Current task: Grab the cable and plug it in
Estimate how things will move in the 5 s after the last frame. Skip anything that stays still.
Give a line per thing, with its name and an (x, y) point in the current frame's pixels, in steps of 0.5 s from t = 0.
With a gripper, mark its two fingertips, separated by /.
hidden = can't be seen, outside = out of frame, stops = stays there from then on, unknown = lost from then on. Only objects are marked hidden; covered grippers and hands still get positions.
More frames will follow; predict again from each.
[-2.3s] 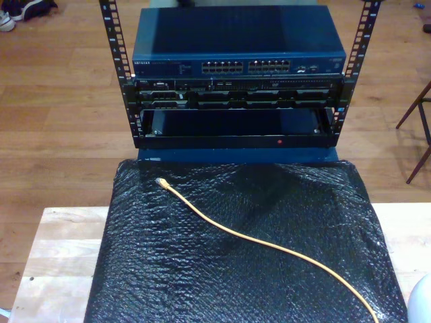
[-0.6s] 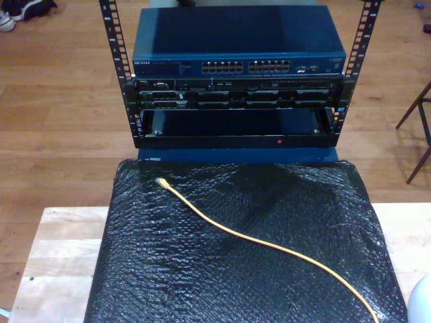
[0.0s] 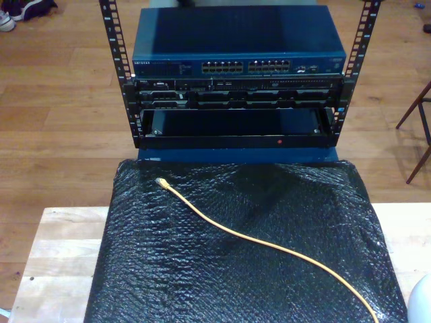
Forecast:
robot's left gripper: outside outside outside outside outside outside outside outside (16, 311)/outside (32, 303)/outside (49, 289)/outside

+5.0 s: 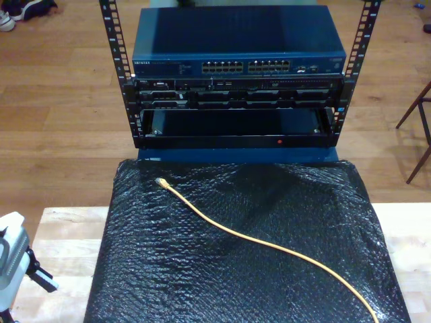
robot's right gripper: outside (381, 141)/(390, 105) (331, 163)/(338, 129) (258, 195)/(267, 161) (205, 194)/(221, 164) (172, 197)/(192, 170) (161, 192)/(181, 168) (157, 197)/(178, 175) (158, 197)/(180, 178) (165, 193)/(179, 181) (170, 189)/(178, 182)

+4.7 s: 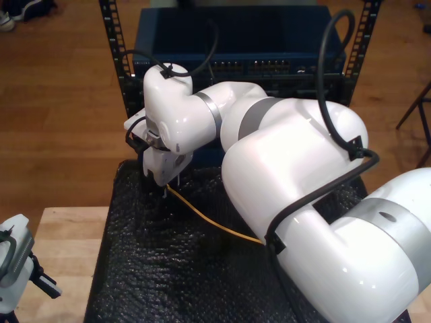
yellow ethernet cable: (273, 246) (273, 246) (273, 243) (284, 240) (295, 238) (307, 239) (320, 242) (323, 246) (321, 246) (314, 250) (315, 250)
robot's left gripper: (53, 295)/outside (53, 295)/outside (53, 295)/outside (53, 295)/outside (64, 290)/outside (92, 268)/(77, 312) (138, 234)/(125, 276) (176, 203)/(166, 245) (199, 192)/(190, 233) (201, 188)/(194, 229) (203, 194)/(197, 224)
robot's right gripper: (168, 191)/(179, 181) (169, 187)/(177, 180) (171, 184)/(176, 179) (179, 181)/(183, 177) (193, 184)/(195, 179) (208, 189)/(209, 183) (232, 196)/(232, 190) (239, 207)/(238, 201) (236, 205)/(235, 199) (223, 205)/(222, 199) (225, 204)/(224, 198)

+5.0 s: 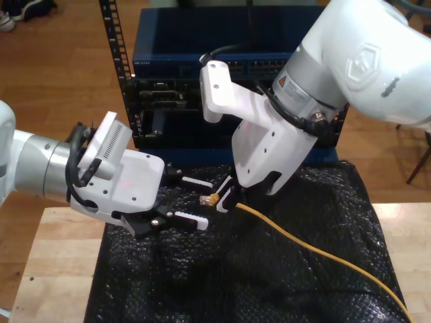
yellow ethernet cable: (315, 250) (320, 244) (327, 242) (327, 242) (327, 242) (327, 242) (327, 243) (327, 245) (326, 244) (325, 242) (325, 239)
robot's left gripper: (203, 194)/(197, 224) (207, 181)/(203, 210) (225, 179)/(221, 208) (225, 172)/(222, 200) (226, 178)/(225, 195) (227, 181)/(226, 192) (229, 186)/(228, 191) (228, 187)/(227, 192) (229, 185)/(228, 189) (223, 180)/(222, 184) (220, 177)/(220, 181)
robot's right gripper: (225, 204)/(224, 198) (237, 194)/(237, 188) (253, 190)/(252, 184) (250, 190)/(250, 184) (250, 190)/(250, 184) (250, 190)/(249, 184) (250, 190)/(250, 183) (275, 180)/(268, 136) (280, 168)/(271, 123) (288, 182)/(263, 131) (315, 194)/(290, 137)

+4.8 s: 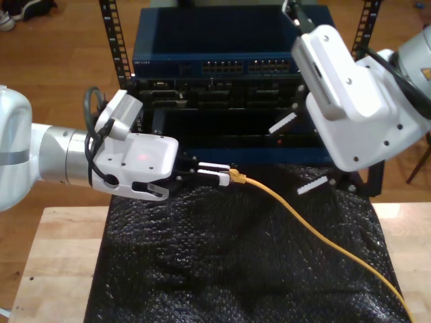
yellow ethernet cable: (325, 240) (324, 237) (324, 236) (324, 236) (325, 234) (324, 232) (324, 231) (323, 231) (322, 233) (324, 230) (326, 225)
robot's left gripper: (222, 177)/(222, 181) (217, 170)/(216, 174) (218, 171)/(217, 175) (219, 171)/(217, 175) (220, 173)/(218, 176) (218, 171)/(216, 174) (217, 167)/(214, 169) (214, 169)/(211, 170) stops
robot's right gripper: (307, 189)/(281, 134) (317, 211)/(292, 154) (315, 205)/(293, 145) (313, 200)/(296, 137) (292, 179)/(283, 119) (266, 181)/(255, 122) (248, 192)/(237, 141) (246, 188)/(236, 139) (238, 188)/(229, 146) (234, 179)/(229, 153) (234, 171)/(231, 151)

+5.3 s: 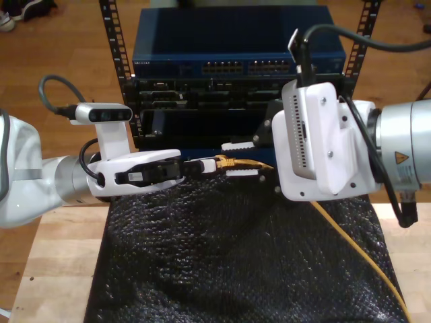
yellow ethernet cable: (329, 219) (321, 229) (323, 228) (327, 225) (329, 222) (330, 220) (331, 217) (342, 204) (359, 211) (380, 216) (384, 215)
robot's left gripper: (212, 170)/(209, 171) (212, 171)/(208, 171) (211, 170)/(207, 171) (211, 170)/(207, 171) (211, 170)/(207, 171) (211, 170)/(201, 171) (213, 160)/(180, 166) (178, 133)/(158, 141) (136, 146)/(124, 161) (105, 191)/(87, 221) (53, 223)/(26, 260)
robot's right gripper: (234, 171)/(230, 152) (225, 177)/(221, 159) (226, 176)/(222, 157) (227, 175)/(223, 157) (226, 172)/(224, 159) (225, 170)/(224, 160) (224, 166)/(223, 157) (248, 133)/(249, 125) (287, 160)/(288, 154) (322, 185)/(323, 180) (335, 200)/(336, 195)

